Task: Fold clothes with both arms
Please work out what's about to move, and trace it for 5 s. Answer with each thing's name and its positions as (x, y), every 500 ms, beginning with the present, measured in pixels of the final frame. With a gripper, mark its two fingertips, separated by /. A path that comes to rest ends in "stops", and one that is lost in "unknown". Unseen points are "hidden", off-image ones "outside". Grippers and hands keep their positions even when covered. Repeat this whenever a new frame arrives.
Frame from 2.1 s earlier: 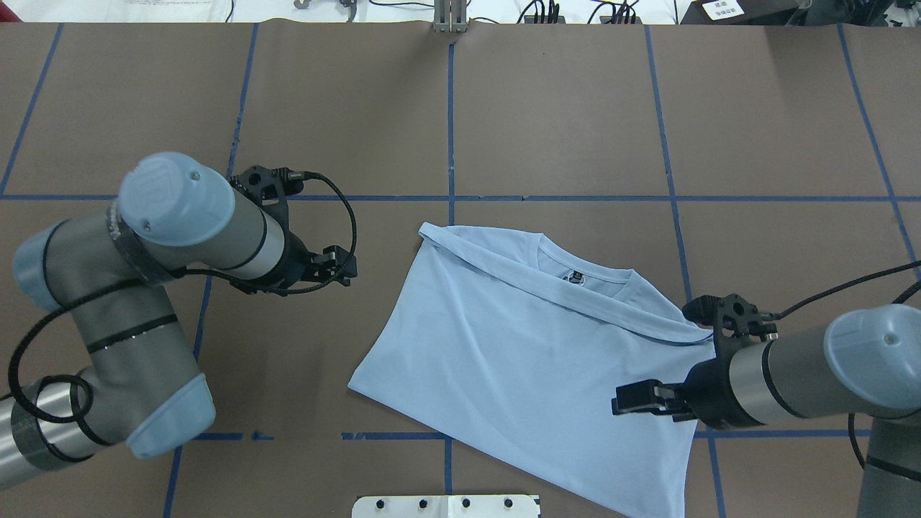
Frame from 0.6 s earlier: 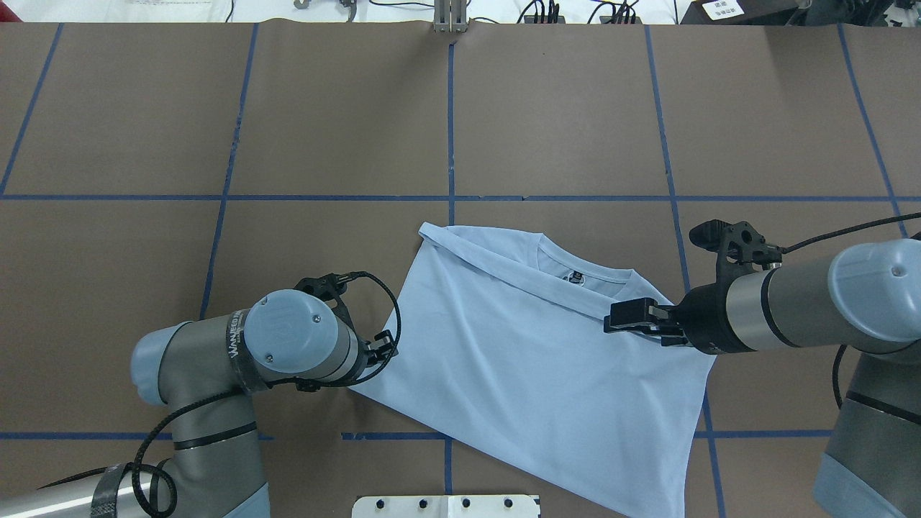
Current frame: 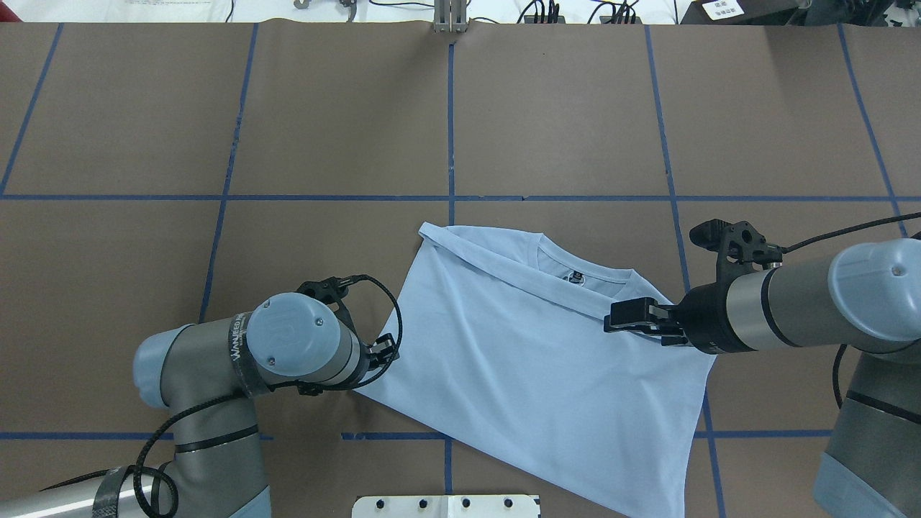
light blue T-shirt: (541, 364) (541, 364) (541, 364) (537, 362) (524, 350) (507, 333) (468, 293) (447, 258) (443, 249) stops
robot's left gripper: (344, 381)/(384, 363) (353, 381)/(381, 368) (362, 378)/(371, 374) (359, 372)/(360, 371) (340, 315)/(340, 315) (343, 229)/(344, 229) (337, 142)/(338, 142) (356, 104)/(357, 104) (336, 101)/(363, 97) (300, 123)/(348, 121) (267, 149)/(319, 151)
robot's right gripper: (609, 325)/(661, 337) (609, 324)/(662, 337) (609, 324)/(662, 337) (609, 324)/(662, 337) (611, 320)/(664, 333) (614, 313)/(666, 327) (613, 310)/(666, 324) (612, 306)/(664, 320) (593, 292)/(645, 306) (543, 278)/(600, 278) (502, 304)/(557, 290)

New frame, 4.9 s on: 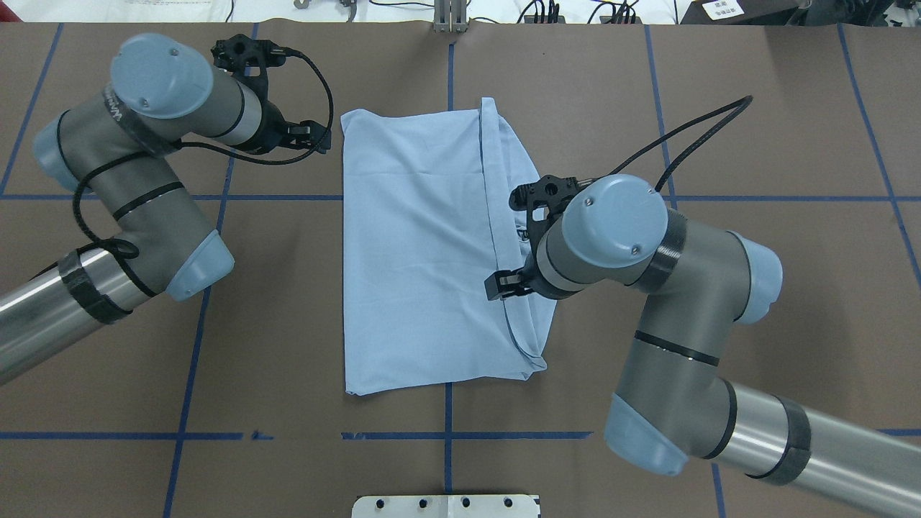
robot's left gripper: (272, 146)/(324, 148) (259, 160)/(313, 161) (259, 168)/(312, 169) (261, 173)/(313, 173) (262, 176)/(315, 176) (273, 185)/(326, 184) stops
robot's right gripper: (506, 294)/(562, 283) (505, 328)/(556, 308) (512, 336)/(561, 315) (513, 343)/(562, 322) (521, 336)/(569, 314) (560, 317)/(608, 294) (586, 299)/(635, 276) (521, 253)/(569, 232) (502, 225)/(549, 206) (507, 227)/(554, 207) (513, 226)/(559, 207)

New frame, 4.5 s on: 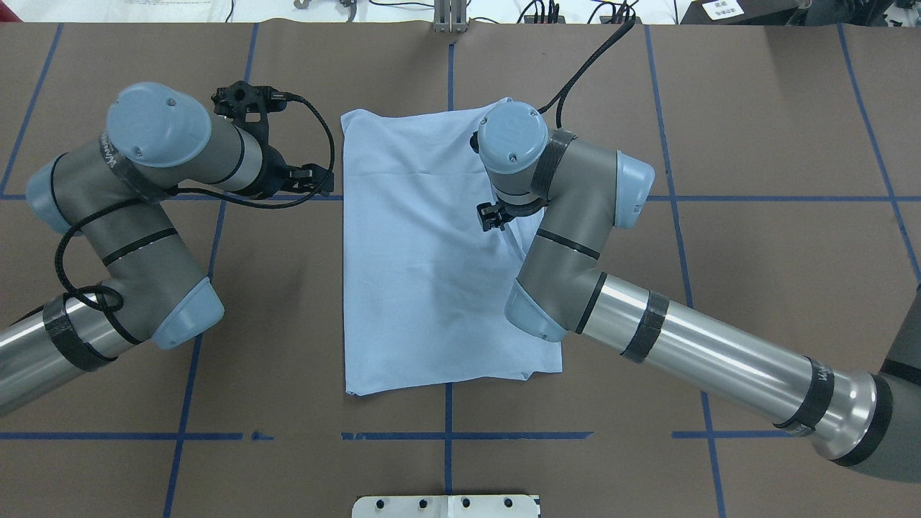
robot's left gripper: (275, 190)/(327, 190) (277, 190)/(329, 190) (279, 189)/(331, 189) (283, 195)/(335, 193) (300, 289)/(352, 272) (336, 371)/(385, 342) (337, 373)/(383, 344) (334, 386)/(379, 359) (342, 391)/(378, 370) (348, 389)/(372, 374) (362, 382)/(363, 381)
robot's right gripper: (507, 227)/(553, 207) (513, 226)/(559, 207) (542, 211)/(588, 192) (542, 193)/(590, 176) (545, 214)/(597, 201) (527, 247)/(581, 237) (520, 259)/(575, 249) stops

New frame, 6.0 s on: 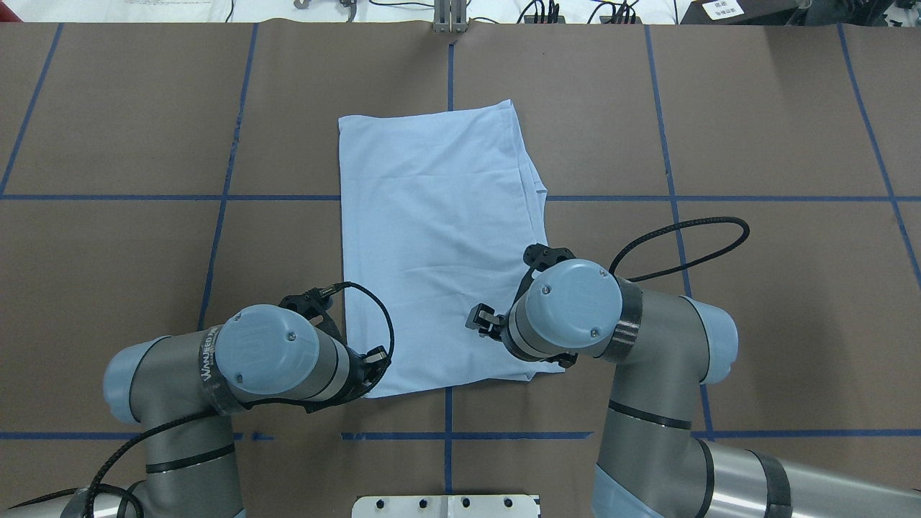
light blue T-shirt: (445, 253) (445, 254) (445, 255) (445, 255) (445, 255) (445, 255) (445, 256) (444, 272) (441, 327) (440, 331) (441, 320)
robot's left gripper: (366, 386)/(367, 385) (370, 390)/(370, 389) (371, 390)/(372, 389) (370, 390)/(371, 389) (370, 390)/(371, 390) (369, 390)/(370, 390) (370, 390)/(371, 390) (373, 402)/(374, 401) (357, 465)/(358, 465) (348, 478)/(349, 478) (358, 418)/(359, 417)
robot's right gripper: (488, 332)/(541, 354) (506, 346)/(555, 374) (505, 362)/(554, 389) (506, 362)/(555, 389) (510, 362)/(553, 385) (513, 361)/(543, 378) (521, 364)/(523, 366) (509, 371)/(512, 373) (503, 449)/(506, 451) (511, 459)/(514, 461) (502, 384)/(505, 385)

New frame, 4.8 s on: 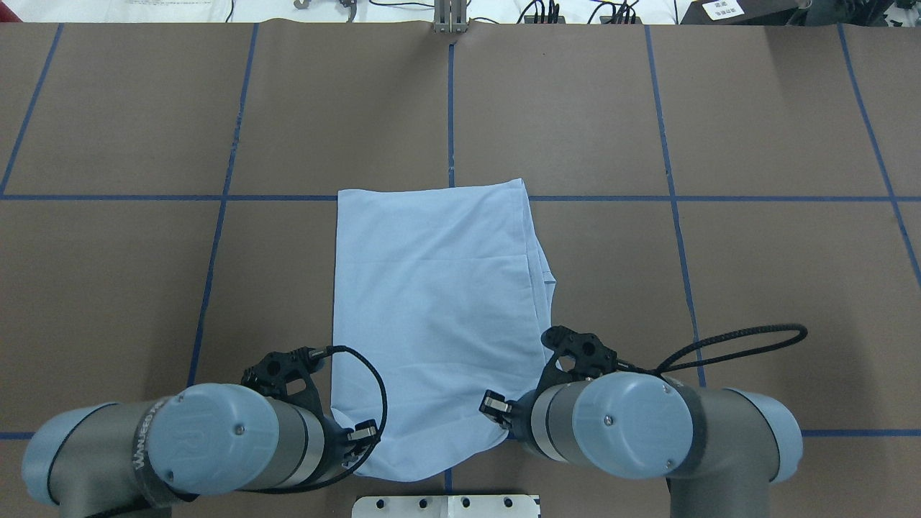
light blue T-shirt: (440, 329) (442, 310) (443, 286) (441, 277) (440, 259) (440, 241) stops
robot's left gripper: (353, 456)/(354, 455) (364, 373)/(365, 373) (356, 314)/(358, 314) (361, 286)/(361, 286) (354, 212)/(355, 211) (325, 167)/(353, 153) (300, 151)/(347, 129) (195, 108)/(247, 96) outside/(38, 58) outside outside
robot's right gripper: (508, 425)/(511, 427) (499, 344)/(502, 345) (497, 287)/(499, 288) (489, 254)/(492, 256) (484, 203)/(486, 204) (505, 138)/(532, 157) (503, 121)/(548, 145) (555, 121)/(608, 125) (759, 108)/(809, 98) outside outside

